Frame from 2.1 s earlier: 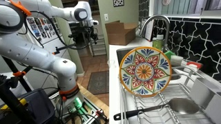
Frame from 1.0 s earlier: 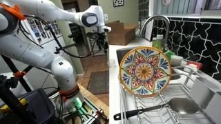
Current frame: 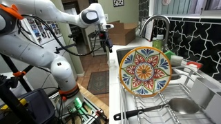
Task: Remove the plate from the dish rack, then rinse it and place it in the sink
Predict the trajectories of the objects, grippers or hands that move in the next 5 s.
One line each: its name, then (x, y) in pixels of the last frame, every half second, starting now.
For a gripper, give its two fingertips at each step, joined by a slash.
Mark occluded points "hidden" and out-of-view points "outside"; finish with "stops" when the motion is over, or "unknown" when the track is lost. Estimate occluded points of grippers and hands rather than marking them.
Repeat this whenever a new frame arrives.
colorful floral plate: (145, 72) (145, 72) (145, 72) (145, 72) (145, 72) (145, 72) (145, 72) (144, 69) (143, 66) (141, 62) (139, 54)
gripper: (111, 53)/(106, 52) (115, 46)/(111, 50) (115, 47)/(112, 50) (118, 49)/(118, 50) (130, 48)/(129, 50) (140, 52)/(137, 52) (140, 58)/(137, 57) (140, 59)/(139, 59) (138, 55)/(138, 55) (133, 47)/(133, 48) (133, 40)/(132, 41)

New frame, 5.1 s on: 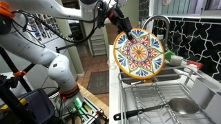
colorful floral plate: (139, 53) (138, 51) (136, 48) (136, 45) (140, 44) (142, 45) (140, 47) stops
gripper: (132, 40)/(131, 41) (127, 36)/(126, 37) (128, 37)/(127, 38) (130, 38)/(128, 39) (134, 38)/(133, 39) (136, 39)/(135, 40) (134, 41)/(133, 42) (134, 42)/(133, 42) (134, 41)/(133, 41) stops

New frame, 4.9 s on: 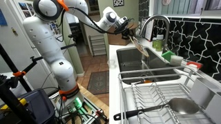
colorful floral plate: (139, 46) (139, 47) (139, 47) (137, 51) (136, 55) (136, 59) (137, 62) (138, 62) (139, 64) (139, 67) (138, 69)
gripper: (134, 40)/(133, 41) (134, 40)/(133, 41) (133, 41)/(132, 41) (132, 45)/(131, 46) (134, 49)/(133, 50) (134, 54)/(133, 54) (136, 55)/(136, 55) (135, 55)/(134, 55) (135, 54)/(134, 54) (136, 52)/(131, 52) (134, 49)/(128, 48)

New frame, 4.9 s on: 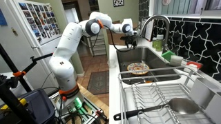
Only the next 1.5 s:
gripper: (134, 49)/(128, 48) (131, 46)/(126, 45) (129, 41)/(126, 42) (128, 37)/(126, 39)

